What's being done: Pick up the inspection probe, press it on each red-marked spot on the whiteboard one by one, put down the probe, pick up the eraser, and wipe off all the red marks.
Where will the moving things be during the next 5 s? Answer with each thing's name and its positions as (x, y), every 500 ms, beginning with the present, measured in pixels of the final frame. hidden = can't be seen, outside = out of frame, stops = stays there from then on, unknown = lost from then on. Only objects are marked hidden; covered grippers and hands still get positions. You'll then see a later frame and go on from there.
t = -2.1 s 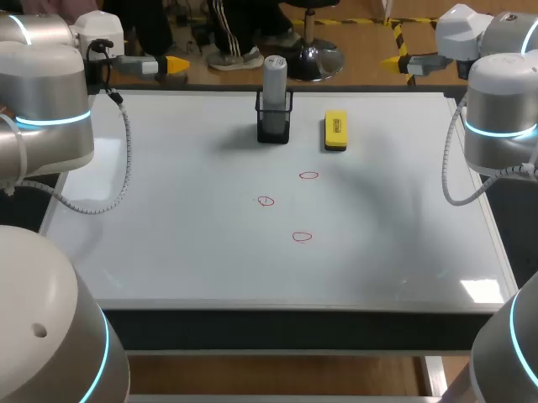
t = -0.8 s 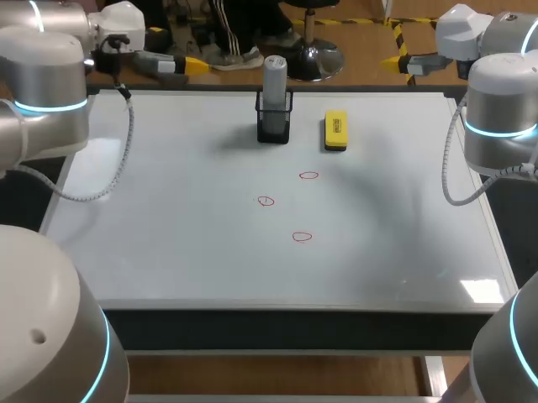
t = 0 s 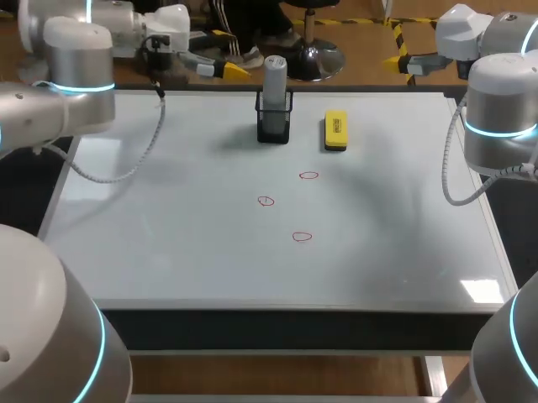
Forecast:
grey cylindrical inspection probe: (274, 96) (274, 96) (274, 96) (274, 95) (273, 95) (273, 95) (273, 80) (272, 55) (239, 57) (206, 59) (178, 71)
robot's left gripper: (240, 53) (265, 63) (279, 74) (285, 79) (286, 79) (284, 78) (286, 62) (284, 35) (260, 20) (219, 33) (181, 50)

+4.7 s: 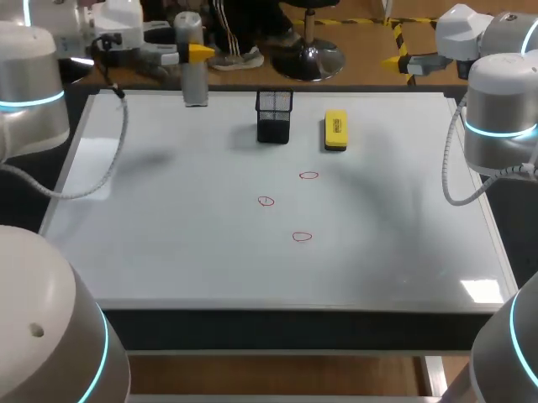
grey cylindrical inspection probe: (192, 60) (169, 78) (149, 93) stops
robot's left gripper: (202, 39) (173, 61) (157, 71) stops
robot's right gripper: (407, 45) (407, 45) (407, 45) (407, 45) (402, 51) (382, 69) (383, 73) (386, 69) (379, 75) (372, 91) (354, 109)

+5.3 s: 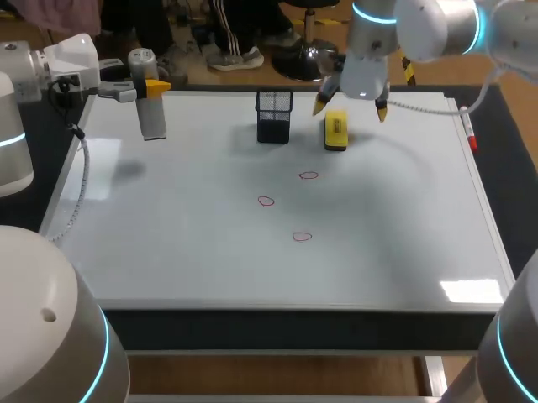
grey cylindrical inspection probe: (148, 94) (148, 94) (148, 94) (148, 94) (148, 94) (148, 94) (148, 94) (148, 94) (153, 96) (164, 101) (192, 115)
yellow whiteboard eraser: (336, 130) (336, 130) (336, 130) (346, 123) (377, 117) (397, 122) (413, 130) (430, 138) stops
robot's left gripper: (156, 73) (156, 73) (156, 73) (156, 73) (156, 73) (156, 73) (156, 73) (156, 73) (156, 73) (173, 80) (202, 94)
robot's right gripper: (349, 118) (343, 125) (341, 126) (344, 122) (378, 110) (416, 123) (431, 134) stops

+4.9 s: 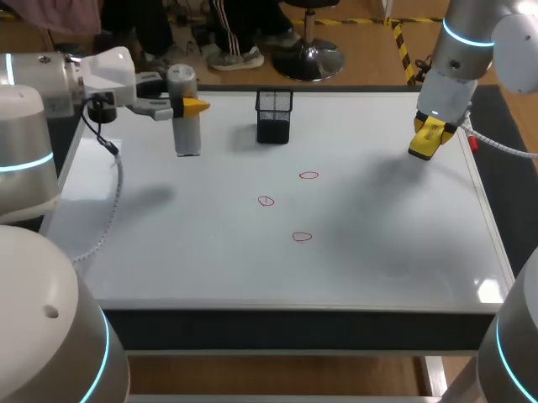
grey cylindrical inspection probe: (185, 110) (222, 134) (240, 145) (259, 155) (263, 160) (263, 161) (263, 160) (253, 156) (219, 167) (180, 181) (142, 195)
robot's left gripper: (195, 90) (232, 114) (258, 132) (271, 138) (275, 142) (276, 145) (276, 144) (269, 138) (233, 149) (185, 168) (141, 180)

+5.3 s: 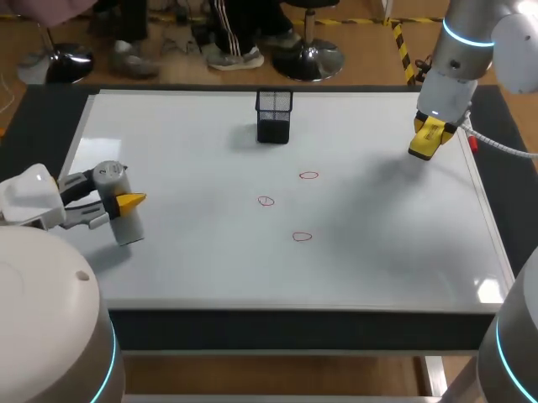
yellow whiteboard eraser: (430, 138) (430, 138) (414, 147) (370, 165) (326, 182) (282, 200) (266, 199) (254, 197) (263, 192) (280, 190) (310, 179)
robot's right gripper: (432, 134) (432, 134) (417, 143) (377, 160) (327, 183) (283, 195) (257, 193) (255, 195) (265, 191) (281, 188) (287, 173)

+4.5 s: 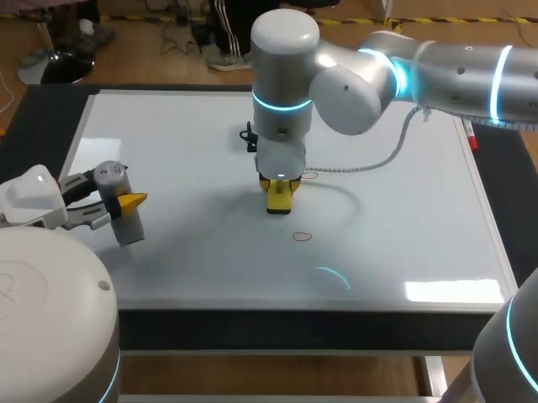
grey cylindrical inspection probe: (119, 203) (119, 203) (119, 203) (119, 203) (119, 203) (119, 203) (127, 200) (151, 187) (197, 164) (241, 146) (280, 139)
yellow whiteboard eraser: (280, 190) (310, 179) (341, 168) (372, 157) (417, 161) (437, 165) stops
robot's left gripper: (127, 181) (127, 181) (127, 181) (127, 181) (127, 181) (127, 181) (127, 181) (160, 166) (208, 144) (255, 128) (295, 122)
robot's right gripper: (281, 188) (287, 173) (320, 160) (374, 154) (425, 158) (441, 163) stops

